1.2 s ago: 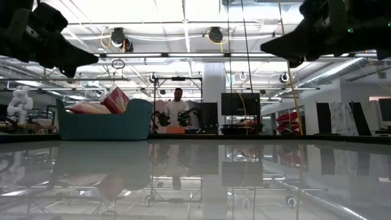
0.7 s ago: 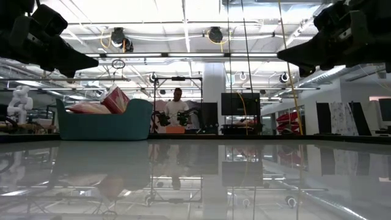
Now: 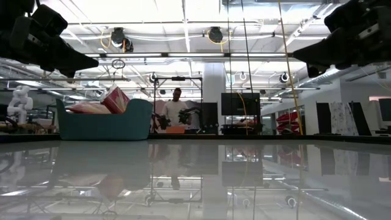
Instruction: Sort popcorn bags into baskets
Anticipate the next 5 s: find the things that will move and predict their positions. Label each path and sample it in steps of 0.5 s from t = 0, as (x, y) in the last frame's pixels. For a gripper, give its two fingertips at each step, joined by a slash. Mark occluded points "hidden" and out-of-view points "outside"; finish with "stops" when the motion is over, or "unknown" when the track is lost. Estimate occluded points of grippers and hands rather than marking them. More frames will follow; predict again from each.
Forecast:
robot's left gripper: (98, 63)/(98, 63) (98, 63)/(98, 63) (99, 61)/(98, 60) (99, 61)/(98, 61) (97, 61)/(97, 61) (88, 47)/(88, 47) (90, 47)/(89, 47) (91, 47)/(91, 47) (95, 63)/(93, 62) (96, 52)/(96, 52) (97, 57)/(96, 56)
robot's right gripper: (293, 53)/(293, 53) (299, 59)/(299, 59) (309, 51)/(309, 51) (314, 52)/(314, 52) stops

